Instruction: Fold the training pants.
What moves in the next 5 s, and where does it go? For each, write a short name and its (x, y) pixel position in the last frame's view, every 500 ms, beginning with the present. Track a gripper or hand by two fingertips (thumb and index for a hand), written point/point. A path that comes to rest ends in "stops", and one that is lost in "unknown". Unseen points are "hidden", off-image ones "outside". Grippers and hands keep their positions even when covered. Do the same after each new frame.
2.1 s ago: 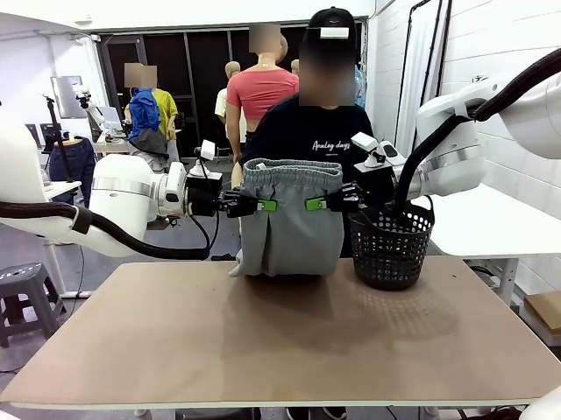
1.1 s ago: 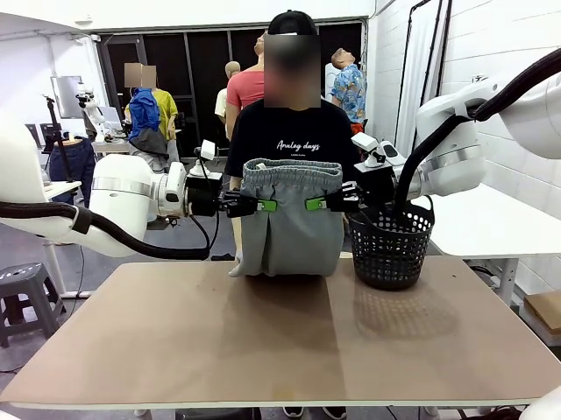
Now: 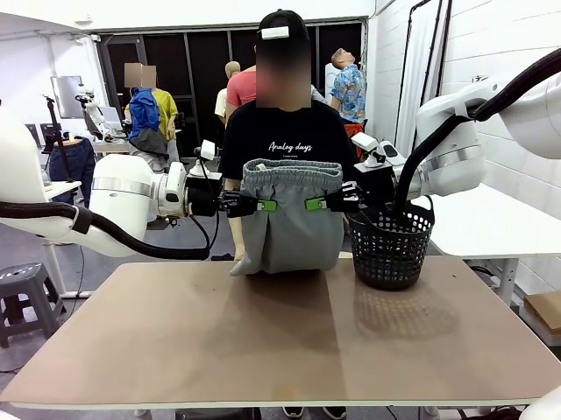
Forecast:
hand on the left: (252, 260)/(251, 270) (255, 255)/(254, 265) outside outside outside (264, 176)/(269, 183) (259, 175)/(266, 183) (255, 175)/(262, 183) (259, 170)/(266, 178) (260, 164)/(267, 170) (266, 150)/(274, 157)
hand on the right: outside outside outside outside outside (313, 166)/(306, 162) (318, 168)/(310, 169) (323, 171)/(314, 177) (324, 170)/(316, 177) (328, 171)/(319, 177) (328, 157)/(320, 164)

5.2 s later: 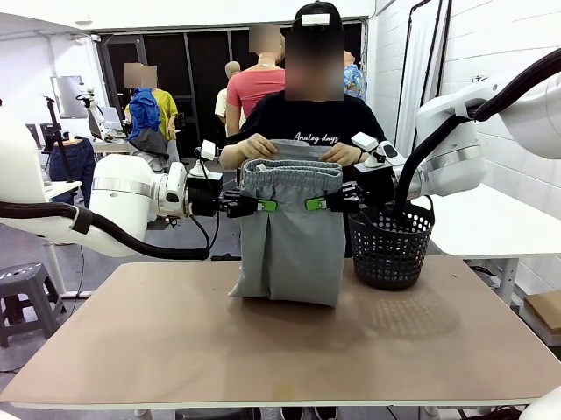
gray training pants: (292, 226) (291, 223) (291, 225) (291, 231) (291, 238) stops
hand on the left: (268, 145)/(277, 151) (266, 135)/(275, 143) (256, 137)/(265, 145) (252, 145)/(259, 155) (249, 153)/(254, 164) (246, 155)/(252, 165) (261, 160)/(269, 162) (286, 170)/(295, 171) (289, 176)/(296, 188) (289, 176)/(302, 183) (289, 176)/(301, 184)
hand on the right: (329, 152)/(320, 158) (330, 150)/(323, 157) (322, 147)/(315, 156) (316, 154)/(316, 163) (311, 164)/(317, 173) (308, 171)/(303, 188) (300, 162)/(301, 186) (293, 154)/(304, 188) (306, 148)/(318, 176) (337, 126)/(341, 140) outside

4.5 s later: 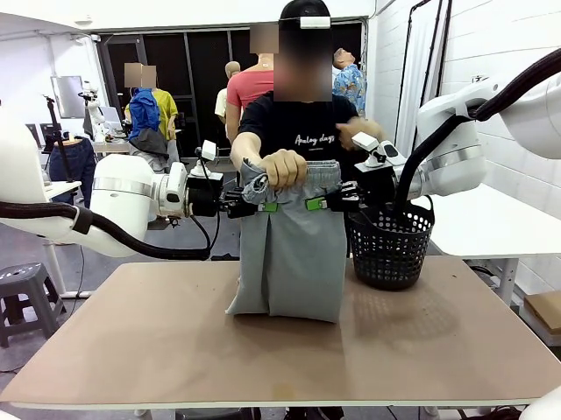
robot's left gripper: (277, 206)/(277, 205) (277, 206)/(277, 205) (277, 206)/(277, 205) (277, 206)/(277, 205) (277, 210)/(277, 204) (273, 213)/(274, 200) (268, 216)/(270, 201) (250, 224)/(248, 208) (255, 218)/(250, 200) (254, 214)/(245, 197) (252, 214)/(243, 196)
robot's right gripper: (305, 204)/(306, 205) (305, 204)/(306, 205) (305, 204)/(306, 205) (305, 204)/(306, 205) (306, 202)/(310, 208) (309, 197)/(319, 211) (311, 196)/(322, 210) (328, 201)/(335, 215) (332, 197)/(334, 211) (329, 201)/(331, 214) (328, 201)/(331, 214)

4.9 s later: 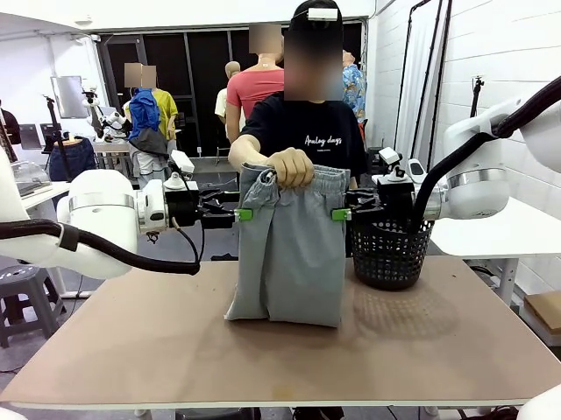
hand on the left: (294, 174)/(308, 182) (294, 174)/(308, 182) (294, 174)/(308, 182) (291, 175)/(304, 183) (292, 175)/(305, 184) (289, 173)/(302, 182) (289, 174)/(301, 183) (301, 170)/(309, 172) (321, 161)/(321, 150) (332, 156)/(328, 137) outside
robot's left gripper: (252, 213)/(242, 196) (259, 225)/(254, 205) (262, 228)/(258, 208) (271, 224)/(268, 208) (279, 220)/(276, 204) (282, 219)/(281, 205) (283, 213)/(282, 208) (284, 212)/(284, 211) stops
robot's right gripper: (329, 201)/(331, 214) (326, 207)/(332, 219) (323, 211)/(332, 223) (308, 214)/(317, 227) (302, 212)/(309, 224) (299, 204)/(303, 210) (299, 207)/(300, 208) stops

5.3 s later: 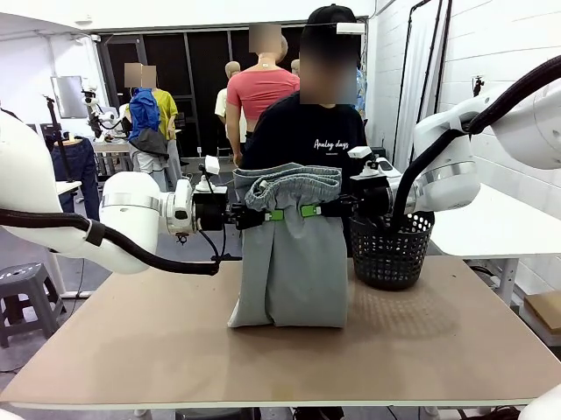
gray training pants: (291, 248) (291, 248) (291, 248) (291, 248) (291, 248) (291, 248) (291, 248) (288, 226) (285, 205) (279, 180) (280, 184)
black perforated basket: (390, 246) (390, 246) (390, 246) (390, 246) (389, 243) (390, 223) (400, 199) (420, 198) (441, 198) (448, 198) (451, 198)
hand on the left: outside outside outside outside (352, 223)/(360, 234) (362, 211)/(373, 221) (379, 193)/(393, 202) (415, 187)/(426, 197) (451, 181)/(460, 191) (423, 228)/(427, 237) (371, 262)/(372, 273)
hand on the right: outside outside outside outside outside outside outside outside (426, 169)/(435, 176) (416, 173)/(424, 183) (418, 176)/(423, 190)
robot's left gripper: (284, 214)/(283, 213) (284, 214)/(283, 213) (284, 214)/(283, 213) (284, 214)/(283, 213) (284, 214)/(283, 213) (284, 214)/(283, 213) (283, 214)/(283, 213) (281, 191)/(281, 190) (278, 146)/(278, 145) (273, 121)/(273, 120) (274, 124)/(273, 123)
robot's right gripper: (300, 211)/(301, 212) (300, 211)/(301, 212) (300, 211)/(301, 212) (300, 211)/(301, 212) (300, 211)/(301, 212) (300, 211)/(301, 212) (300, 211)/(301, 212) (296, 189)/(297, 190) (293, 145)/(293, 145) (287, 126)/(288, 126) (287, 125)/(288, 126)

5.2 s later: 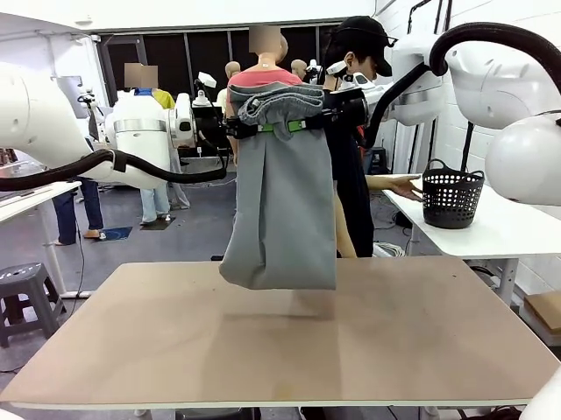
gray training pants: (281, 189) (281, 198) (281, 206) (279, 214) (279, 231) (279, 235) (279, 249) (278, 271) (278, 287) stops
robot's left gripper: (274, 125)/(273, 124) (275, 130)/(275, 129) (275, 155)/(275, 154) (269, 167)/(269, 167) (269, 197)/(269, 197) (270, 198)/(270, 198) (269, 218)/(269, 218) (267, 255)/(267, 256) (265, 276)/(264, 277) (269, 261)/(269, 262) (270, 262)/(269, 262)
robot's right gripper: (288, 127)/(288, 128) (287, 133)/(288, 133) (288, 158)/(288, 158) (283, 167)/(284, 167) (287, 198)/(288, 197) (287, 198)/(288, 197) (288, 218)/(289, 217) (288, 255)/(289, 253) (286, 271)/(287, 269) (290, 259)/(290, 257) (288, 260)/(288, 258)

